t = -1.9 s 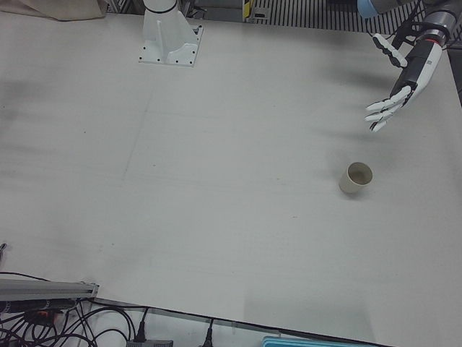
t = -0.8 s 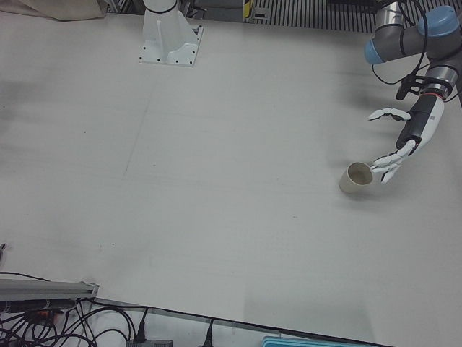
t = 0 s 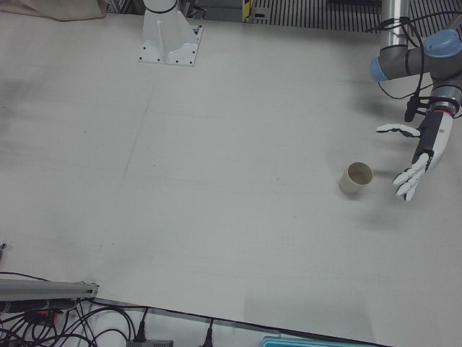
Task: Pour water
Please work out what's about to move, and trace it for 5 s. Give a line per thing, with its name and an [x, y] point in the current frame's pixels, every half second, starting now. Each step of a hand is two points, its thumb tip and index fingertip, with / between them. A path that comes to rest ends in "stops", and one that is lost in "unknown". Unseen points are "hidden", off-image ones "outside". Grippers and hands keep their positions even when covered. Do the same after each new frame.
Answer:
white five-fingered robot hand: [376, 130]/[393, 184] [372, 134]/[393, 194] [365, 140]/[385, 197] [357, 145]/[375, 199] [350, 149]/[364, 201] [343, 152]/[352, 203] [341, 154]/[351, 208] stops

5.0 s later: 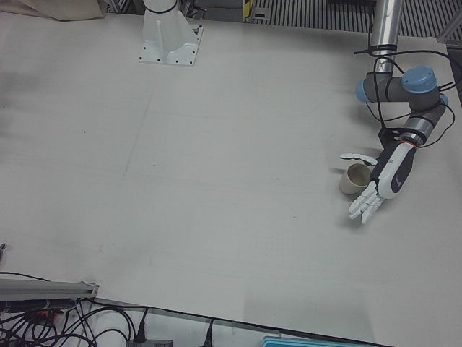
beige cup: [354, 179] [353, 179] [353, 178] [354, 176] [356, 175] [357, 175] [358, 174] stops
white five-fingered robot hand: [340, 156]/[349, 211] [340, 158]/[347, 210] [341, 160]/[346, 209] [342, 163]/[342, 194] [345, 166]/[342, 183] [348, 167]/[343, 182] [349, 166]/[344, 181] stops

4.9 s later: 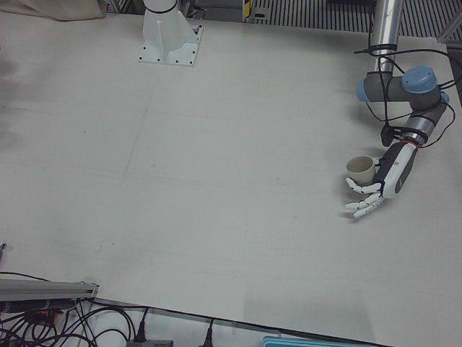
beige cup: [361, 171] [346, 166] [331, 161] [288, 144] [243, 127] [189, 109] [151, 98] [169, 108] [187, 117] [227, 128] [317, 144]
white five-fingered robot hand: [352, 164]/[346, 179] [339, 160]/[331, 174] [325, 156]/[316, 170] [284, 136]/[273, 152] [241, 116]/[227, 133] [189, 98]/[174, 116] [152, 88]/[138, 107] [170, 97]/[156, 115] [187, 105]/[173, 123] [227, 116]/[213, 133] [315, 133]/[301, 149]

